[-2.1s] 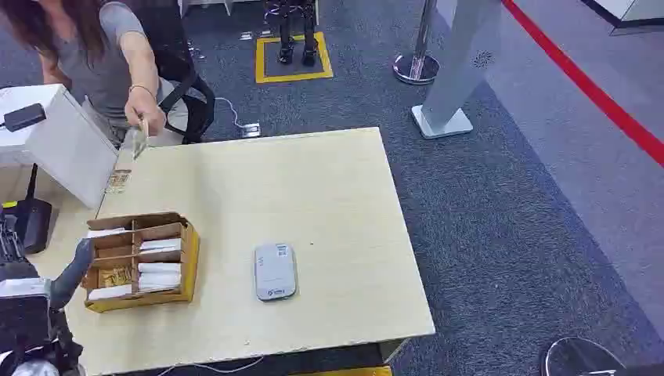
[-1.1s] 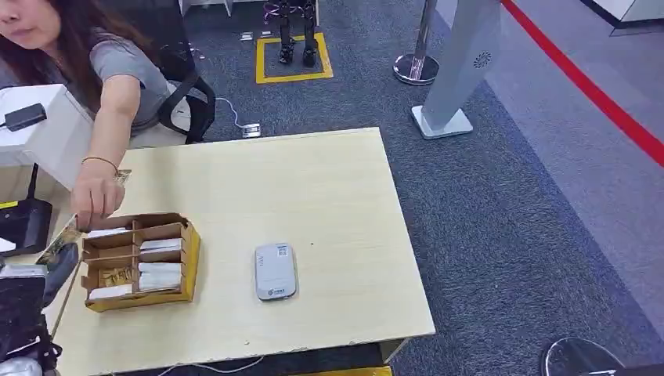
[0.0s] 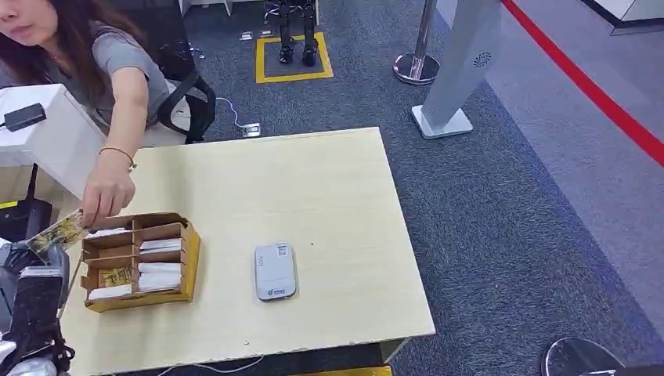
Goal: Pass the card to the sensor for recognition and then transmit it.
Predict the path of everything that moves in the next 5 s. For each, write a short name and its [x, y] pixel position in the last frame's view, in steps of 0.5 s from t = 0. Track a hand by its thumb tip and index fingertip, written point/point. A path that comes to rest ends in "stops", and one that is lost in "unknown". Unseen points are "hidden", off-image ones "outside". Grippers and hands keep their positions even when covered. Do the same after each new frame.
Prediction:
yellow-green printed card: [58, 234] [82, 227] [115, 220] [161, 215] [206, 218] [244, 236] [262, 252] [273, 271] [273, 276] [258, 264] [216, 229]
left robot hand: [55, 247]/[31, 248] [76, 241]/[58, 238] [107, 232]/[95, 227] [155, 225]/[148, 219] [205, 224]/[201, 216] [238, 241]/[242, 234] [256, 259]/[262, 251] [270, 276]/[275, 269] [270, 282]/[274, 275] [255, 270]/[260, 263] [214, 236]/[216, 228]
human hand on the right: [83, 212]/[86, 225] [132, 187]/[136, 197] [161, 172]/[166, 181] [161, 172]/[165, 181] [161, 172]/[165, 181] [161, 172]/[165, 181] [161, 172]/[165, 181] [161, 172]/[165, 181] [161, 172]/[165, 181] [174, 166]/[182, 180] [180, 163]/[190, 177]

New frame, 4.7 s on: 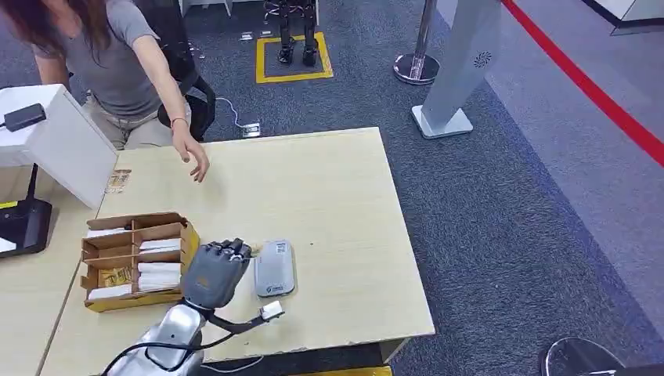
yellow-green printed card: [246, 251] [196, 214] [104, 179] [64, 162] [82, 150] [149, 162] hidden hidden hidden hidden hidden
left robot hand: [243, 257]/[248, 250] [195, 222]/[195, 212] [105, 187]/[101, 177] [59, 172]/[54, 162] [67, 179]/[44, 141] [56, 207]/[14, 156] outside outside outside [88, 326]/[72, 272] [103, 323]/[88, 269]
human hand on the right: [186, 160]/[197, 180] [176, 165]/[185, 175] [114, 147]/[123, 175] [74, 143]/[75, 166] [85, 137]/[86, 154] [145, 155]/[151, 167] [145, 172]/[159, 185] stops

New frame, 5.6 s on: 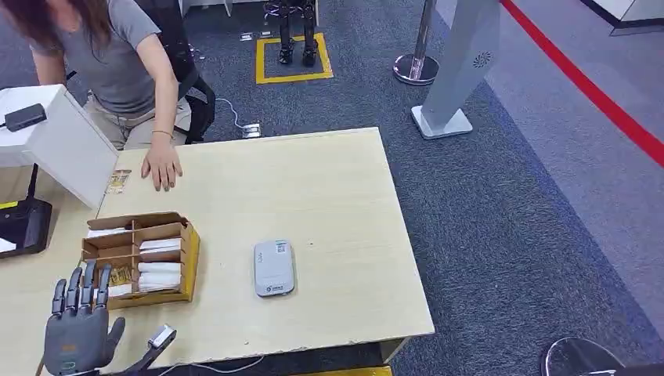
pale gold card: [159, 285] [159, 285] [159, 285] [159, 285] [159, 285] [159, 285] [159, 285] [159, 285] [158, 284] [141, 261] [100, 205]
left robot hand: [120, 320]/[107, 266] [129, 311]/[118, 260] [153, 305]/[145, 253] [162, 302]/[150, 250] [163, 303]/[152, 250] [165, 304]/[154, 249] [165, 304]/[156, 251] [160, 294]/[156, 268] [157, 288]/[155, 277] [142, 265]/[139, 253] [104, 207]/[101, 195]
human hand on the right: [143, 177]/[158, 190] [143, 177]/[158, 190] [143, 177]/[158, 190] [143, 177]/[158, 190] [143, 177]/[158, 190] [143, 177]/[158, 190] [143, 177]/[158, 190] [143, 177]/[158, 190] [143, 177]/[158, 190] [140, 171]/[156, 186] [131, 158]/[150, 176]

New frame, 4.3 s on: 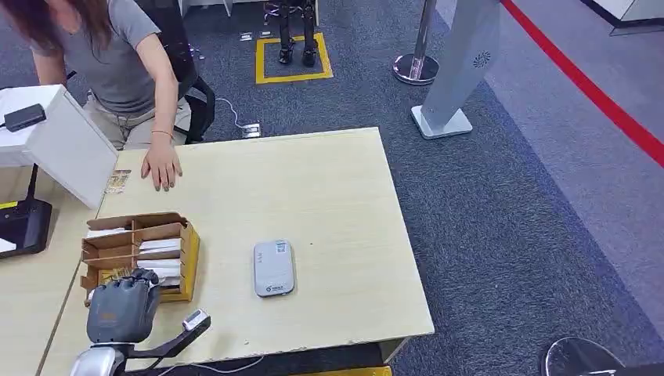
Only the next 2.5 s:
pale gold card: [158, 284] [117, 227] [75, 171] [48, 125] [76, 122] [104, 118]
left robot hand: [157, 288]/[155, 276] [119, 230]/[116, 218] [82, 173]/[78, 161] [57, 127]/[53, 113] [81, 131]/[77, 105] [106, 135]/[101, 97]
human hand on the right: [143, 177]/[158, 190] [135, 164]/[153, 180] [126, 151]/[147, 170] [118, 138]/[139, 159] [110, 124]/[121, 142] [102, 111]/[103, 126]

